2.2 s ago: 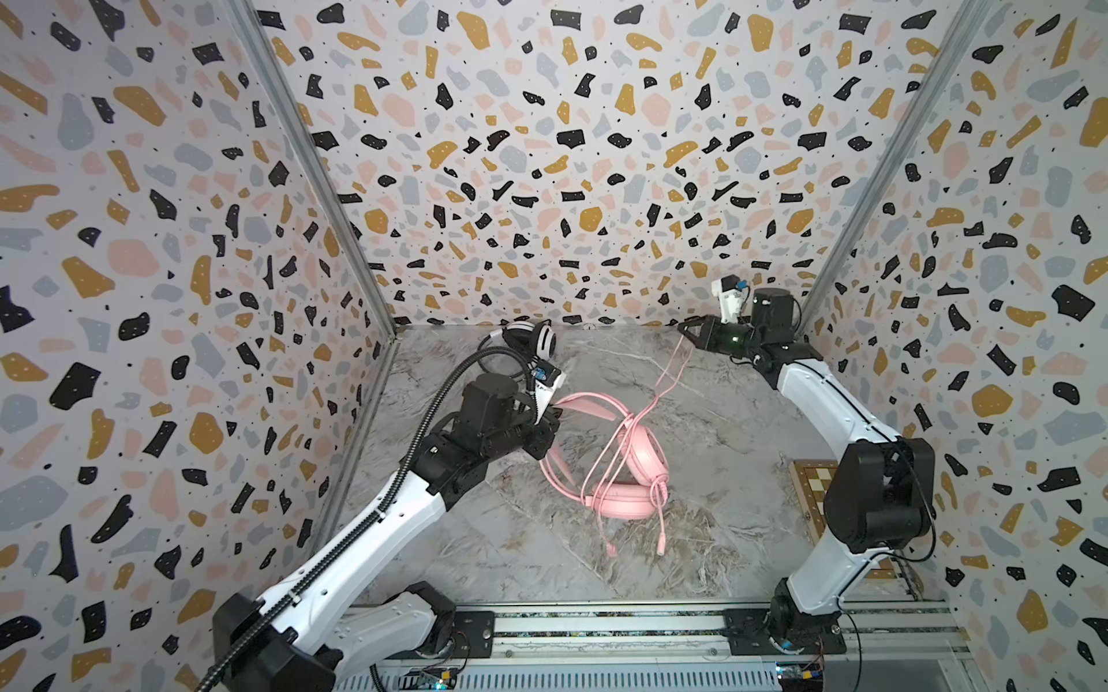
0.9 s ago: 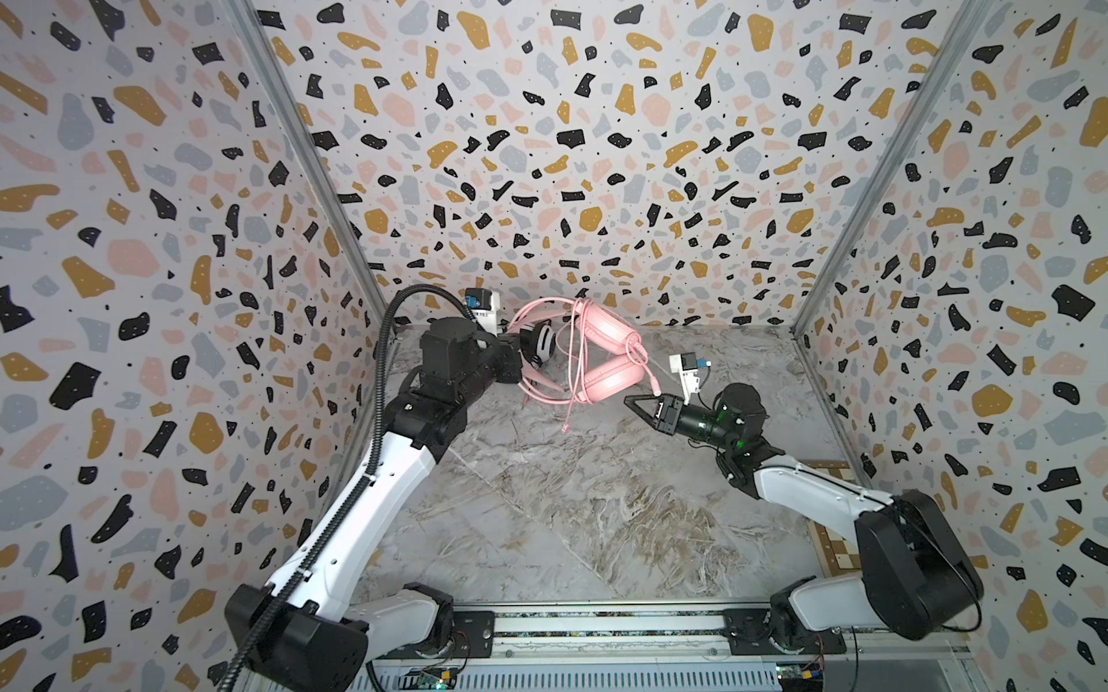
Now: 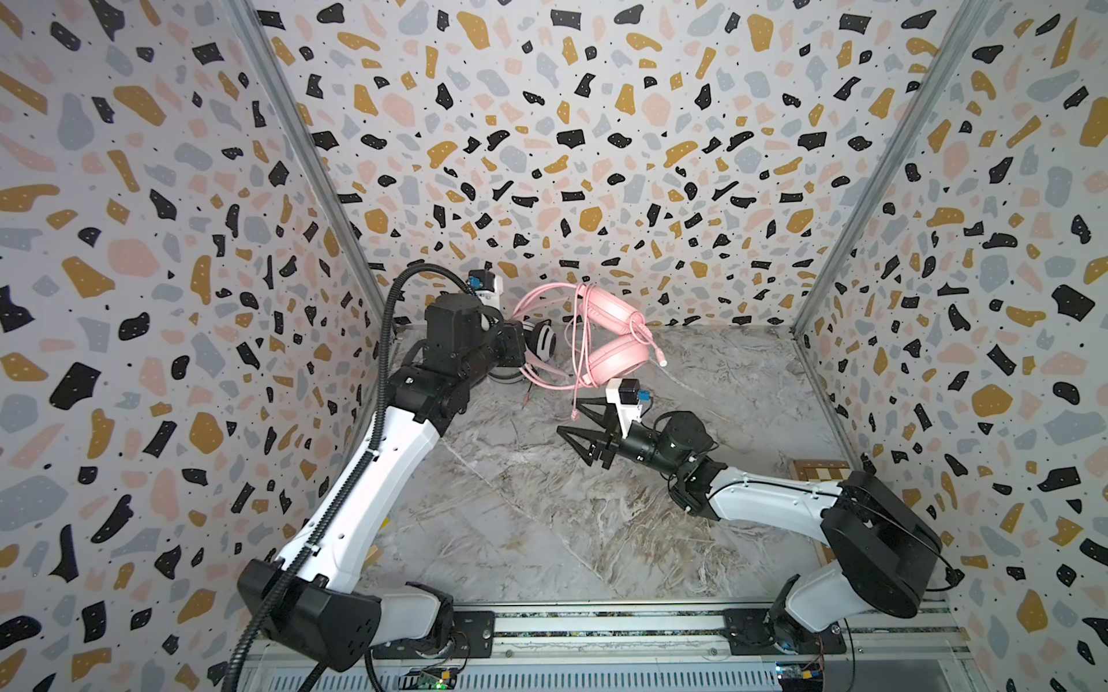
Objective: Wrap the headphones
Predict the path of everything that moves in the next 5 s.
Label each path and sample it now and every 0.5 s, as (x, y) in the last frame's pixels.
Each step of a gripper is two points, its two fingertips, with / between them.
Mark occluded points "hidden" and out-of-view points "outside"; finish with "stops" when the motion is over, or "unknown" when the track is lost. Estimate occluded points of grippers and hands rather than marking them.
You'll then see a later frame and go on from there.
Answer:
pink headphones: (583, 337) (582, 341) (576, 358) (568, 374) (564, 327) (579, 294) (590, 320) (614, 369) (589, 388) (601, 413) (597, 452)
robot's left gripper: (524, 325)/(525, 325) (524, 328)/(525, 328) (518, 346)/(519, 346) (511, 362)/(512, 362) (495, 308)/(495, 308) (510, 288)/(510, 288) (534, 322)/(534, 321) (570, 348)/(571, 348) (535, 376)/(536, 376) (546, 393)/(547, 393) (546, 418)/(546, 419)
robot's right gripper: (560, 427)/(573, 402) (575, 405)/(575, 404) (588, 374)/(589, 374) (683, 273)/(683, 273) (675, 358)/(675, 358) (626, 402)/(626, 402) (608, 341)/(609, 341) (615, 300)/(615, 300) (671, 254)/(671, 254) (684, 224)/(684, 224) (697, 226)/(697, 226)

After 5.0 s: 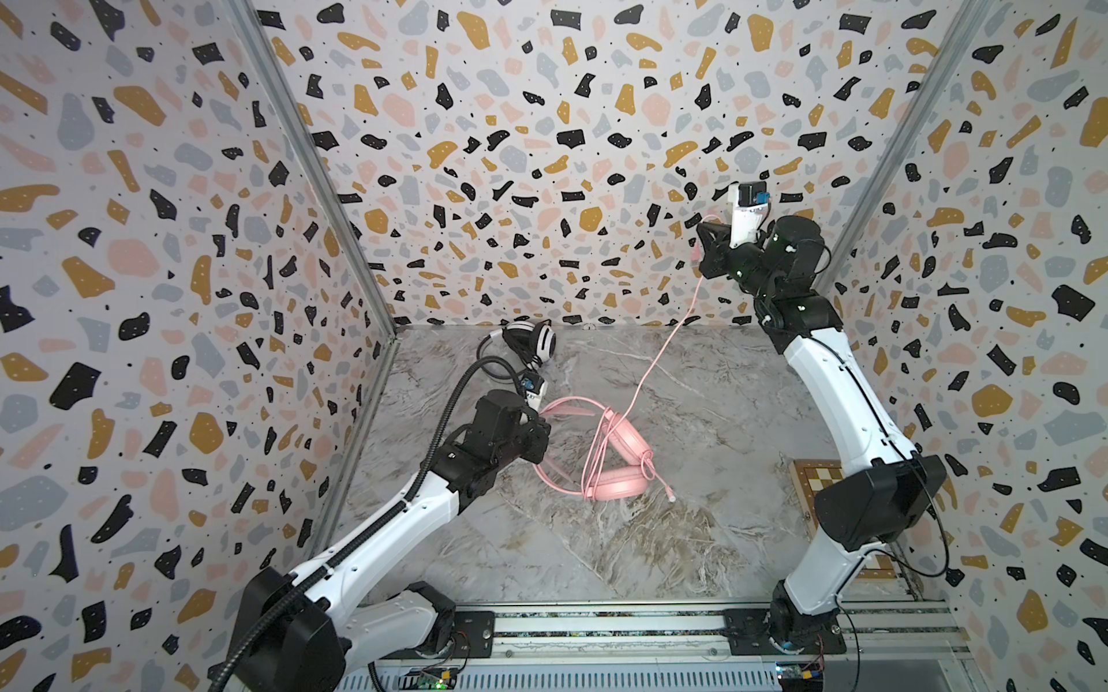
pink headphones: (597, 452) (612, 443) (620, 410) (624, 362) (609, 332) (583, 315) (608, 343) (613, 370) (619, 391) (627, 398) (630, 398)
robot's left gripper: (546, 418)/(546, 419) (567, 421)/(568, 421) (569, 351)/(569, 351) (583, 341)/(583, 341) (551, 315)/(551, 315) (526, 336)/(527, 336) (550, 352)/(551, 352) (560, 369)/(561, 369) (565, 389)/(565, 389) (574, 398)/(575, 398) (581, 400)/(581, 400)
robot's right gripper: (697, 226)/(697, 226) (695, 269)/(695, 269) (664, 333)/(664, 333) (666, 326)/(666, 326) (656, 362)/(656, 362) (639, 388)/(639, 388) (607, 363)/(608, 362) (598, 325)/(599, 324) (607, 334)/(607, 334) (633, 334)/(633, 334) (640, 328)/(640, 328)

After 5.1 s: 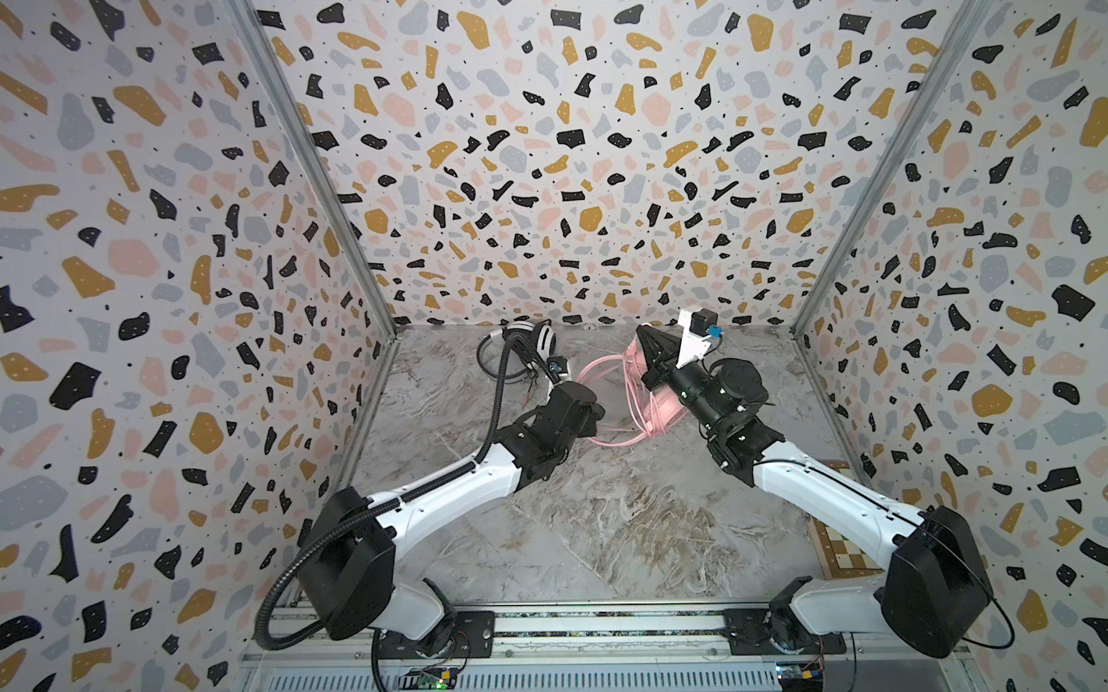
pink headphones: (630, 398) (626, 399) (623, 402) (627, 405) (627, 406) (626, 407) (623, 407) (601, 417) (608, 375) stops
robot's left gripper: (581, 400)/(582, 400) (580, 401)/(580, 400) (570, 399)/(570, 399) (581, 399)/(581, 399) (575, 395)/(576, 395) (574, 390)/(574, 390) (564, 391)/(564, 391) (550, 407)/(550, 407) (560, 377)/(560, 377) (556, 380)/(559, 379) (549, 384)/(564, 377)
robot's right gripper: (642, 326)/(642, 326) (632, 327)/(632, 327) (635, 333)/(635, 333) (647, 333)/(648, 333) (628, 340)/(628, 340) (610, 341)/(631, 336) (619, 338)/(643, 332) (638, 367)/(661, 362) (647, 404)/(669, 399) (651, 414)/(672, 410) (669, 409)/(690, 406)

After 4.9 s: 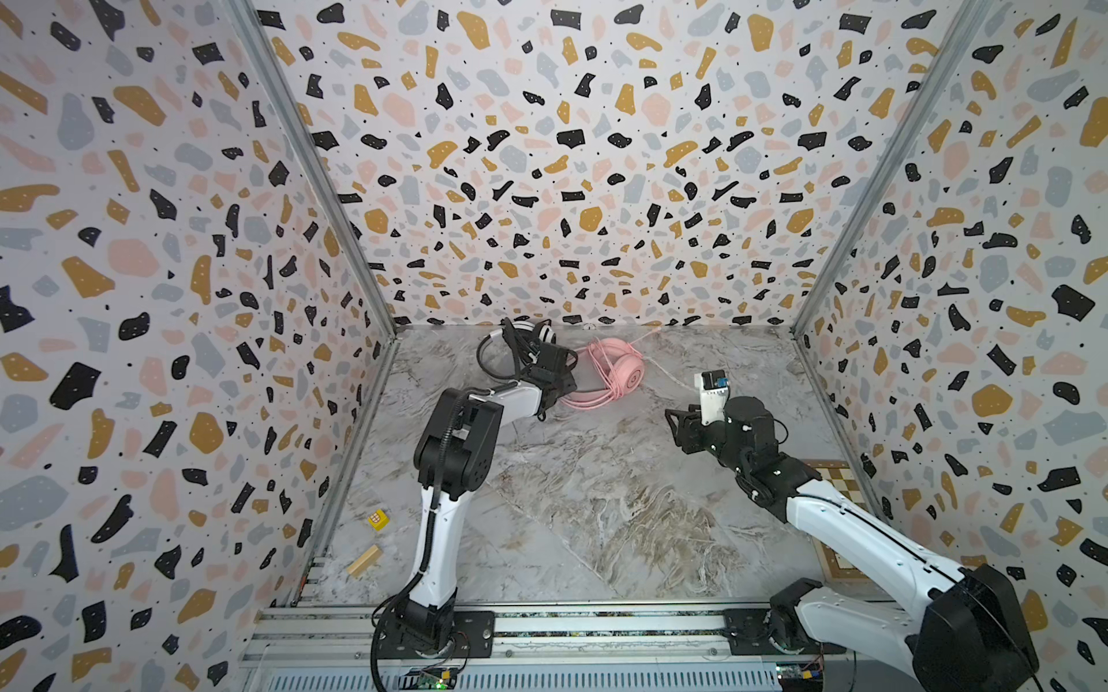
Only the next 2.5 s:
robot's left gripper: (552, 382)/(565, 376) (533, 375)/(555, 365) (471, 394)/(510, 381) (401, 452)/(444, 429) (380, 452)/(424, 428) (396, 436)/(440, 419)
robot's right gripper: (666, 410)/(687, 407) (690, 403)/(712, 402) (763, 408)/(795, 420) (759, 422)/(802, 431) (737, 434)/(783, 438) (728, 426)/(774, 427)

